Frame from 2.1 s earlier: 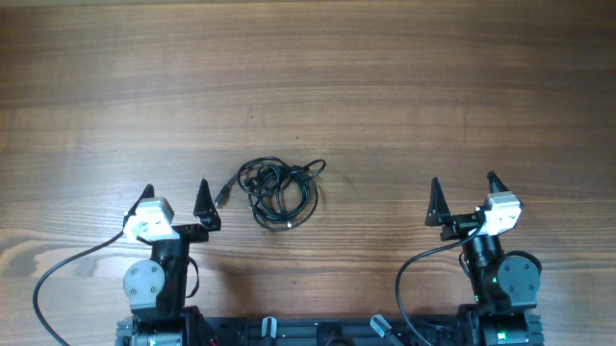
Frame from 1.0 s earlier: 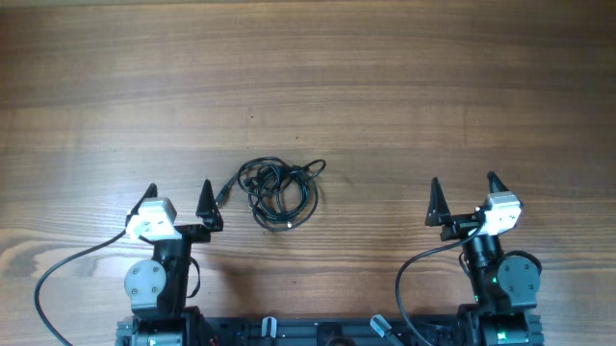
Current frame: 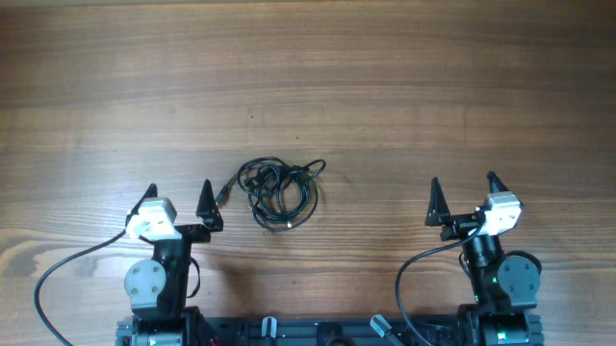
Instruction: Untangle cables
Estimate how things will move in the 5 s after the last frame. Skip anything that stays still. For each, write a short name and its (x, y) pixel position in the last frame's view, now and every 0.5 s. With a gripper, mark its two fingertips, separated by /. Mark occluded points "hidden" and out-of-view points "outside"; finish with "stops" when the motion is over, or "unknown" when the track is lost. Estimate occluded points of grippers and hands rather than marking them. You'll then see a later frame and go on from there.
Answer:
robot's left gripper: (156, 185)/(206, 182) (156, 185)/(206, 182) (156, 185)/(206, 182) (156, 185)/(206, 182) (156, 185)/(206, 182) (156, 185)/(206, 182) (152, 180)/(204, 179) (165, 145)/(216, 141) (238, 154)/(241, 153) (239, 176)/(261, 171) (244, 195)/(261, 191)
robot's right gripper: (435, 180)/(487, 174) (432, 182)/(482, 176) (431, 182)/(481, 176) (431, 182)/(481, 176) (431, 182)/(481, 176) (432, 181)/(482, 175) (439, 175)/(495, 162) (413, 134)/(459, 120) (346, 146)/(366, 157) (302, 166)/(328, 176) (310, 161)/(327, 170)

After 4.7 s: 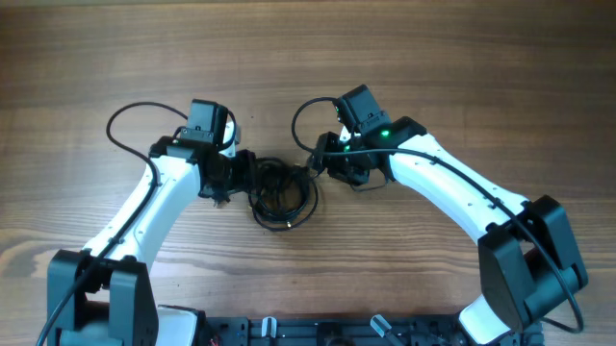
robot's left gripper: (239, 184)/(262, 178) (247, 200)/(257, 197) (253, 200)/(253, 200) (248, 197)/(266, 191) (255, 192)/(263, 189) (247, 199)/(259, 194) (249, 198)/(258, 194) (257, 190)/(257, 190) (223, 150)/(224, 150) (229, 158)/(229, 158) (229, 156)/(229, 155)
robot's right gripper: (308, 164)/(329, 173) (315, 166)/(327, 171) (334, 166)/(335, 166) (336, 165)/(336, 165) (335, 165)/(337, 165) (336, 164)/(337, 165) (335, 164)/(337, 165) (336, 165)/(337, 166) (336, 166)/(337, 166) (313, 169)/(332, 169) (309, 179)/(332, 187)

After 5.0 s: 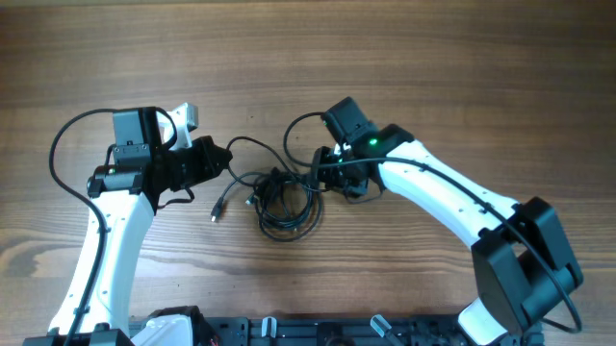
black cable bundle: (281, 193) (281, 193) (280, 193) (280, 193) (283, 176) (283, 191) (290, 187) (298, 173) (300, 167) (296, 173) (295, 177)
robot's left gripper: (229, 156)/(229, 155) (243, 154)/(243, 154) (242, 159)/(242, 159) (245, 159)/(245, 159) (231, 155)/(254, 145) (237, 141)/(257, 142) (259, 165)/(279, 168) (263, 181)/(279, 182) (261, 160)/(279, 162) (256, 160)/(272, 150) (268, 162)/(274, 151)
robot's right gripper: (309, 179)/(332, 187) (307, 186)/(333, 199) (325, 173)/(347, 187) (327, 188)/(328, 188) (311, 142)/(311, 142) (303, 169)/(303, 169) (299, 156)/(299, 156) (290, 150)/(290, 150) stops

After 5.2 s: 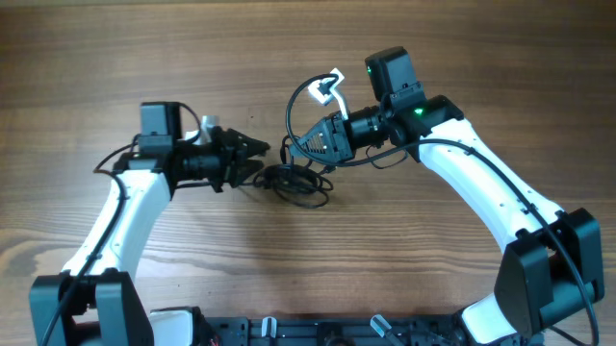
black cable bundle: (295, 179) (295, 179) (295, 179) (280, 169) (274, 157) (276, 148) (270, 146) (267, 142) (269, 141) (274, 141) (275, 139)
robot's left gripper: (265, 164)/(270, 148) (265, 177)/(269, 159) (264, 177)/(268, 160) (273, 170)/(273, 169) (212, 160)/(212, 160) (185, 157)/(186, 157) (173, 161)/(174, 160) (179, 161)/(196, 137) (180, 155)/(205, 123) (234, 154)/(247, 131) (247, 117)/(260, 109)
robot's right gripper: (291, 151)/(291, 151) (291, 150)/(292, 150) (291, 150)/(291, 150) (291, 151)/(292, 151) (323, 134)/(323, 134) (363, 139)/(363, 139) (322, 150)/(337, 149) (290, 136)/(307, 137) (283, 124)/(299, 129) (288, 125)/(304, 130) (295, 115)/(310, 124)

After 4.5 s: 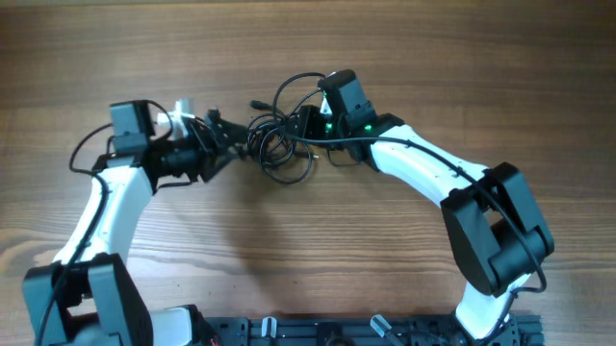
black cable bundle: (274, 141) (275, 139) (275, 136) (272, 141) (277, 164) (279, 187) (277, 187) (276, 182) stops
robot's left gripper: (234, 154)/(247, 131) (247, 117)/(260, 109) (238, 99)/(241, 97) (219, 118)/(245, 97) (247, 156)/(268, 143) (232, 158)/(266, 134) (279, 160)/(279, 160) (268, 134)/(268, 134) (264, 147)/(265, 147) (275, 165)/(276, 165) (273, 165)/(274, 165)
robot's right gripper: (288, 125)/(304, 130) (295, 115)/(310, 124) (313, 153)/(313, 153) (323, 154)/(324, 154) (324, 161)/(325, 162) (312, 171)/(318, 173) (303, 164)/(309, 167) (312, 157)/(319, 159) (295, 146)/(304, 149) (289, 154)/(299, 157) (303, 158)/(315, 162)

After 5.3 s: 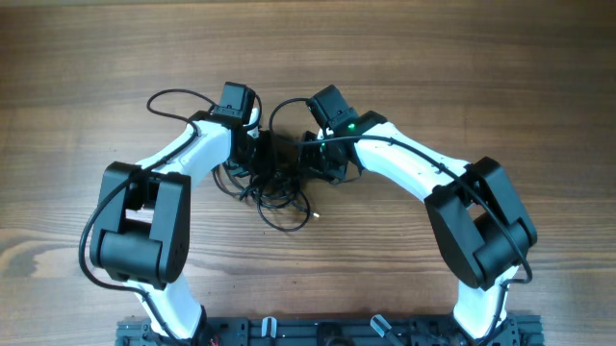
black cable bundle: (271, 185) (265, 190) (262, 194) (285, 167) (294, 155) (294, 151) (294, 150) (303, 151) (303, 150) (311, 150) (318, 151)
robot's left gripper: (273, 165)/(274, 165) (273, 165)/(274, 165) (273, 165)/(274, 165) (273, 165)/(274, 165) (273, 166)/(273, 166) (233, 148)/(262, 134) (233, 189)/(257, 173) (238, 200)/(265, 184) (266, 142)/(281, 118) (280, 154)/(291, 133) (292, 151)/(302, 135)
robot's right gripper: (294, 167)/(306, 172) (286, 175)/(303, 189) (292, 183)/(292, 183) (298, 142)/(298, 142) (302, 120)/(302, 120) stops

